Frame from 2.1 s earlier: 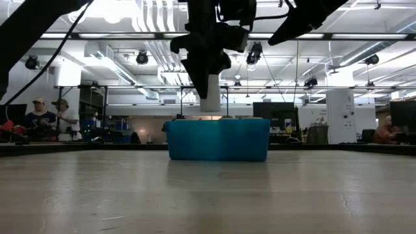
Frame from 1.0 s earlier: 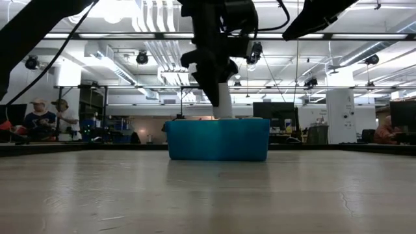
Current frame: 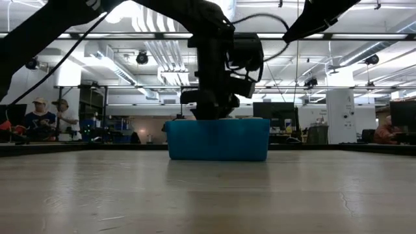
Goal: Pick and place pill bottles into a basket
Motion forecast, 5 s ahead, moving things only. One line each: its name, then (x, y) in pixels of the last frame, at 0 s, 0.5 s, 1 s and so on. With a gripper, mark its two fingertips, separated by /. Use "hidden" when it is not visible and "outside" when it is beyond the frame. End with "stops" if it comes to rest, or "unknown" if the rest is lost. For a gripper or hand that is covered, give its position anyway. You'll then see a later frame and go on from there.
robot's left gripper: (225, 140)/(219, 142) (225, 142)/(218, 146) (230, 136)/(221, 141) (236, 122)/(229, 128) (234, 108)/(228, 115) (232, 63)/(227, 66) (216, 19)/(210, 15) (205, 11)/(198, 4) outside (174, 0)/outside (166, 13)/(156, 5)
robot's right gripper: (283, 41)/(285, 42) (283, 41)/(285, 43) (283, 41)/(285, 43) (284, 41)/(285, 43) (284, 42)/(285, 44) (281, 40)/(282, 43) (274, 18)/(270, 26) outside outside outside outside

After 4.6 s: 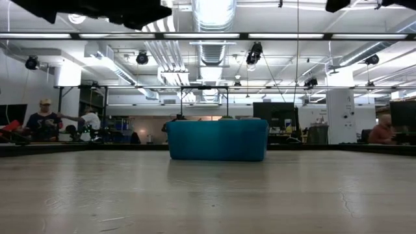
robot's left gripper: (171, 4)/outside (167, 22)/(159, 15) (146, 25)/(138, 17) (122, 15)/(112, 6) (105, 15)/(91, 5) (101, 26)/(86, 17) (102, 42)/(92, 38) (96, 57)/(96, 57) (96, 58)/(96, 58) (96, 71)/(96, 71) (97, 72)/(97, 72)
robot's right gripper: outside outside outside outside outside outside (345, 8)/(335, 16) (339, 36)/(339, 36) (339, 33)/(339, 33) (338, 49)/(338, 49) (338, 49)/(338, 49)

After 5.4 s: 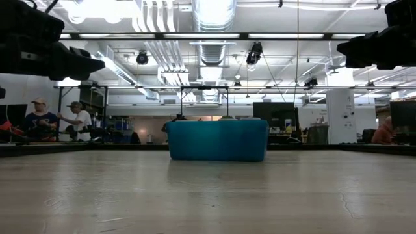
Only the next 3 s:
robot's left gripper: (101, 75)/(101, 75) (104, 87)/(104, 87) (105, 95)/(105, 95) (105, 99)/(105, 99) stops

